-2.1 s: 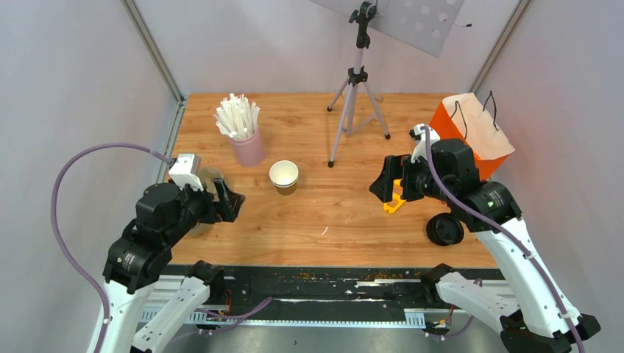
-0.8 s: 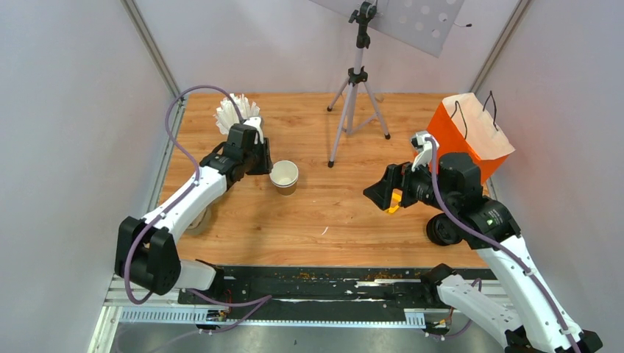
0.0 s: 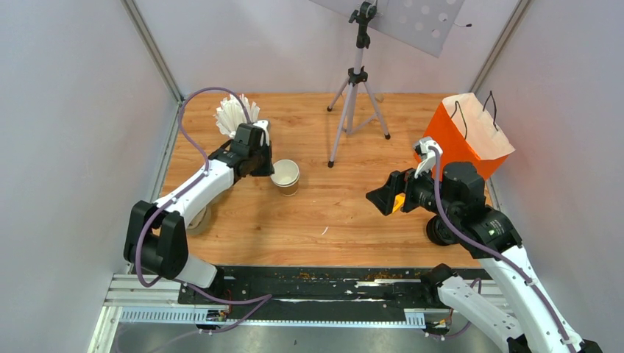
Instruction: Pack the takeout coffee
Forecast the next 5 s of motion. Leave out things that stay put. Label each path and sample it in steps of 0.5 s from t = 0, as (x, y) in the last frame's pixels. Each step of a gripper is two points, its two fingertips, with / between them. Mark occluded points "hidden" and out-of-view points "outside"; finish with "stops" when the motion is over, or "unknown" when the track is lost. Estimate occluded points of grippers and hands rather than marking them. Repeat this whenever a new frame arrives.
brown paper cup: (285, 176) (286, 177) (289, 179) (292, 179) (301, 172) (295, 162) (297, 209) (305, 222) (311, 224) stops
brown paper cup: (286, 178) (287, 179) (289, 181) (292, 181) (302, 181) stops
robot's left gripper: (273, 170)/(273, 170) (273, 171)/(274, 171) (276, 173)/(276, 173) (280, 170)/(280, 170) (287, 166)/(287, 166) (279, 144)/(279, 144) (283, 205)/(283, 205) (293, 212)/(293, 212) (298, 216)/(300, 217) (288, 199)/(302, 205) (270, 207)/(286, 217)
robot's right gripper: (367, 194)/(391, 184) (367, 194)/(391, 184) (368, 193)/(392, 184) (369, 192)/(394, 183) (367, 194)/(391, 186) (369, 197)/(393, 191) (390, 199)/(419, 207) (418, 201)/(443, 212) (440, 206)/(450, 212) (441, 213)/(448, 220) (437, 214)/(442, 220)

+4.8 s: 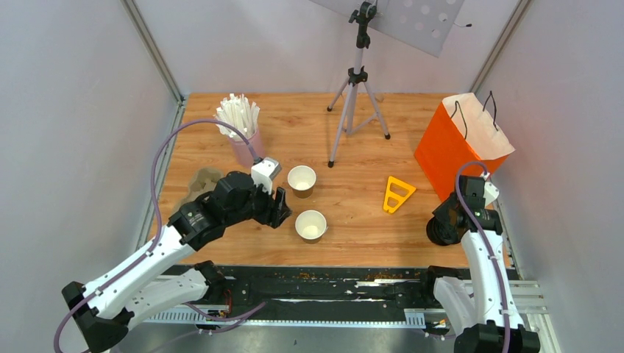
black cup lid: (445, 228) (445, 228) (445, 228) (445, 228) (445, 228) (445, 228) (445, 228) (444, 228) (443, 227) (445, 210) (392, 203)
robot's right gripper: (438, 214)/(444, 220) (435, 217)/(439, 222) (435, 218)/(438, 222) (437, 219)/(437, 219) (442, 211)/(443, 212) (436, 215)/(441, 221) (434, 217)/(438, 222) (435, 218)/(437, 220) (438, 216)/(440, 218) (446, 196)/(447, 197) (392, 193)/(393, 193)

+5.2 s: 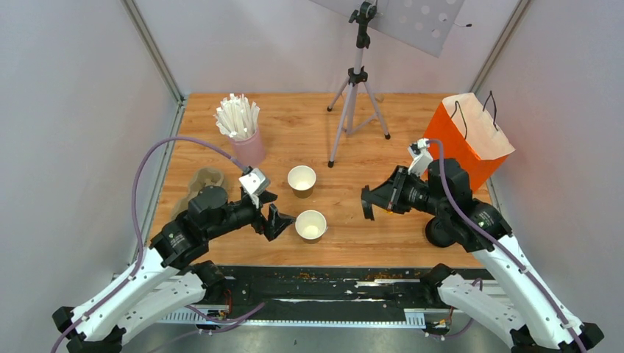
black cup lid: (367, 203) (339, 201) (331, 198) (330, 195) (330, 194) (330, 193) (330, 192) (330, 194) (329, 197) (320, 207) (312, 216)
robot's left gripper: (278, 197)/(295, 218) (300, 194)/(309, 223) (311, 191)/(321, 217) (313, 180)/(323, 208) (319, 180)/(327, 210) (322, 177)/(331, 207) (325, 178)/(332, 209) (325, 178)/(332, 209) (323, 183)/(330, 208) (303, 174)/(320, 192) (305, 204)/(321, 222)
robot's right gripper: (364, 196)/(365, 196) (336, 196)/(337, 196) (330, 193)/(331, 193) (332, 184)/(333, 184) (332, 182)/(333, 182) (331, 184)/(332, 184) (330, 185)/(331, 186) (330, 186)/(331, 186) (331, 186)/(335, 188) (360, 188)/(380, 194) (374, 198)/(399, 202)

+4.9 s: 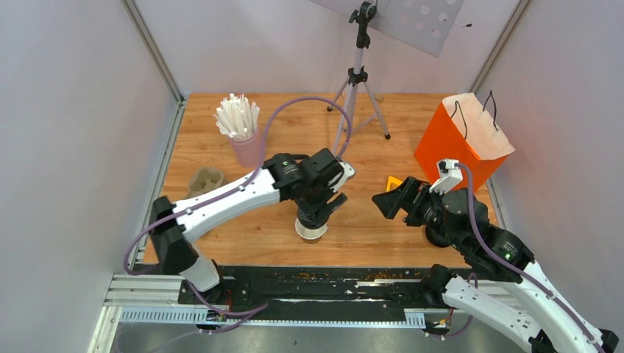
robot's left gripper: (305, 201)/(322, 219) (302, 209)/(318, 229) (304, 211)/(321, 232) (305, 205)/(323, 227) (268, 180)/(295, 191) (278, 215)/(292, 217) (288, 214)/(297, 215) (293, 218)/(300, 218) (297, 220)/(302, 221) (294, 226)/(300, 226) (285, 228)/(297, 227)
robot's right gripper: (373, 197)/(398, 201) (383, 200)/(409, 204) (384, 200)/(410, 203) (383, 201)/(410, 204) (351, 212)/(370, 211) (332, 213)/(342, 212) (321, 210)/(329, 209) (321, 213)/(328, 212) (320, 216)/(324, 216) (317, 216)/(321, 214) (309, 206)/(323, 201)

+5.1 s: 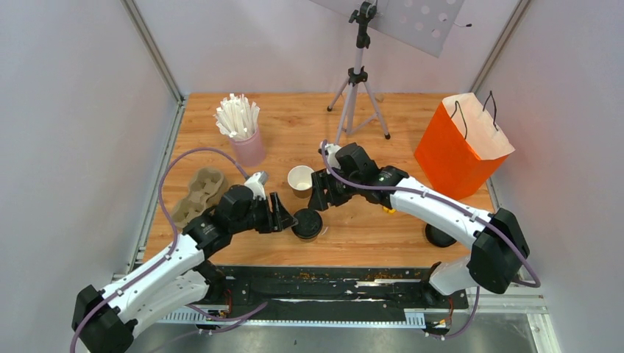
brown paper cup: (307, 225) (307, 225) (307, 225) (307, 225) (307, 225) (304, 230) (311, 238) stops
black cup lid: (306, 222) (306, 222) (306, 222) (306, 222) (306, 222) (303, 228) (311, 236) stops
robot's left gripper: (284, 221)/(296, 220) (284, 214)/(293, 213) (289, 216)/(295, 216) (290, 218)/(295, 218) (290, 219)/(295, 219) (288, 224)/(292, 224) (284, 229)/(294, 226) (287, 233)/(297, 232) (290, 245)/(299, 242) (294, 243)/(302, 240) (297, 241)/(302, 239)
robot's right gripper: (310, 206)/(323, 200) (311, 206)/(320, 202) (312, 212)/(320, 209) (316, 217)/(323, 215) (318, 216)/(322, 215) (316, 214)/(321, 212) (313, 212)/(327, 207) (313, 225)/(317, 223) (307, 230)/(308, 229) stops

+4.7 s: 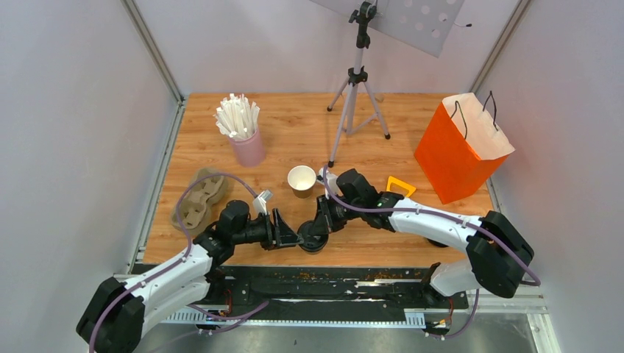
brown paper cup: (312, 238) (313, 237) (316, 236) (322, 231) (324, 227) (325, 226) stops
black cup lid: (312, 236) (313, 235) (316, 234) (322, 229) (324, 225) (325, 224) stops
robot's left gripper: (295, 242)/(302, 239) (295, 238)/(300, 236) (299, 239)/(302, 238) (303, 225)/(307, 224) (297, 219)/(311, 219) (300, 230)/(311, 229) (311, 234)/(319, 232) (310, 231)/(315, 231) (305, 219)/(316, 219) (307, 218)/(318, 218) (310, 219)/(318, 219)
robot's right gripper: (310, 232)/(311, 232) (311, 231)/(312, 231) (314, 231)/(315, 231) (317, 228)/(318, 227) (324, 227)/(326, 227) (324, 214)/(326, 214) (327, 216)/(328, 216) (328, 218)/(329, 218) (329, 209)/(333, 208) (340, 208)/(347, 207) (338, 212)/(342, 211)

